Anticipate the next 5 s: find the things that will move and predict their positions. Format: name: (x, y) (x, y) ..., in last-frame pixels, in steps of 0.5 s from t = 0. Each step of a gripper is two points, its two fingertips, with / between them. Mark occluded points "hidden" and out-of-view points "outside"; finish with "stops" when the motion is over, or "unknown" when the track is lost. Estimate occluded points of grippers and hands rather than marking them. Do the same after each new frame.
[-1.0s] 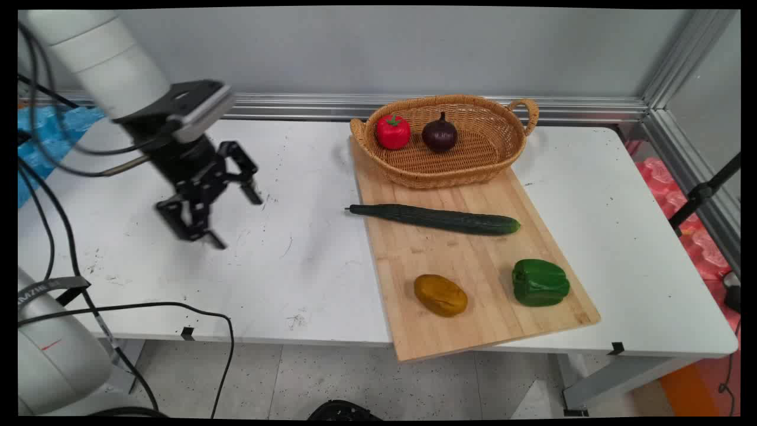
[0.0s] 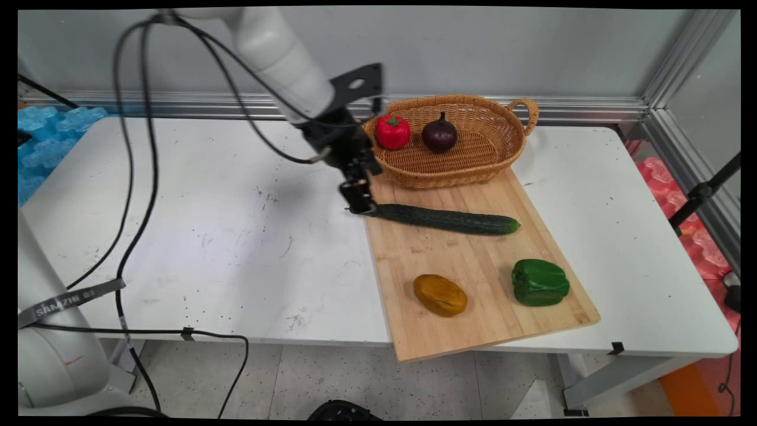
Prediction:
dark green cucumber: (435, 219) (435, 219) (435, 219) (435, 219) (436, 217) (434, 197) (431, 167) (427, 137) (425, 124) (431, 129) (437, 140)
robot gripper: (369, 212)/(378, 175) (415, 220)/(417, 185) (441, 232)/(439, 200) (452, 237)/(448, 207) (454, 230)/(451, 209) (455, 206)/(452, 190) (456, 173)/(453, 158) (456, 141)/(453, 126) (461, 123)/(457, 110) (469, 123)/(461, 112) (476, 137)/(468, 125)

